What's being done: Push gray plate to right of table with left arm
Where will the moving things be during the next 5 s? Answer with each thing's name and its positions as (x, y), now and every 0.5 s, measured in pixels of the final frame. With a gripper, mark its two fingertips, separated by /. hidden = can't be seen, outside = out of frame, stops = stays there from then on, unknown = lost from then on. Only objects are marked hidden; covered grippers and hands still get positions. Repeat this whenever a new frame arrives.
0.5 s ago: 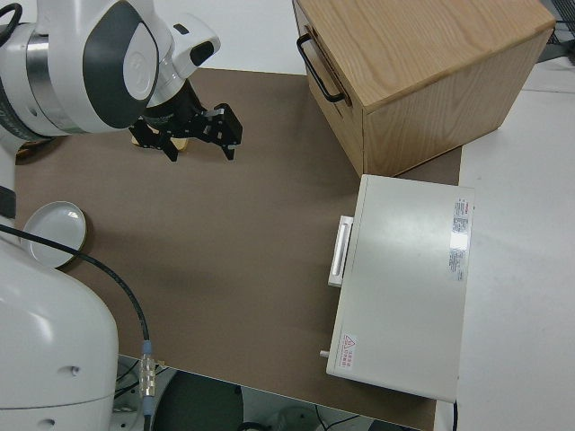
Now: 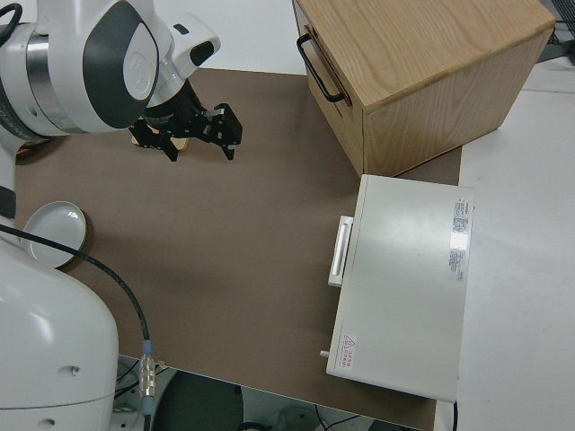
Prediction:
gray plate: (54, 234) (54, 234) (54, 234) (54, 234) (54, 234) (54, 234) (61, 231) (69, 228) (76, 225) (108, 231) (140, 237)
left gripper: outside outside outside outside outside (42, 224)/(40, 227) (45, 224)/(43, 227) (49, 224)/(47, 228) (52, 224)/(50, 228) (82, 229)/(81, 237) (111, 233)/(112, 245)

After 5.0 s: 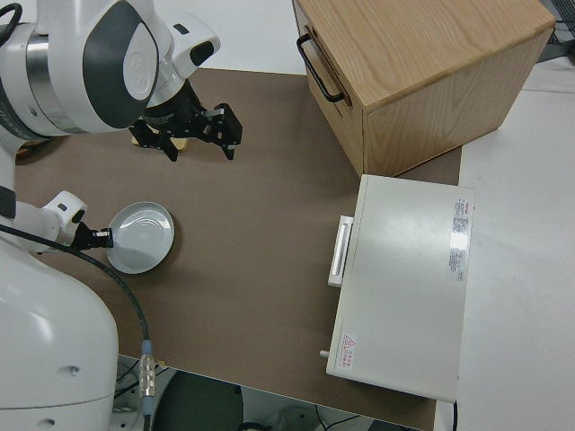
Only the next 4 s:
gray plate: (140, 237) (150, 236) (159, 235) (165, 234) stops
left gripper: (111, 233)/(112, 245) (125, 231)/(125, 242) (139, 229)/(138, 238) (132, 220)/(122, 227) (82, 197)/(48, 198) outside outside outside outside

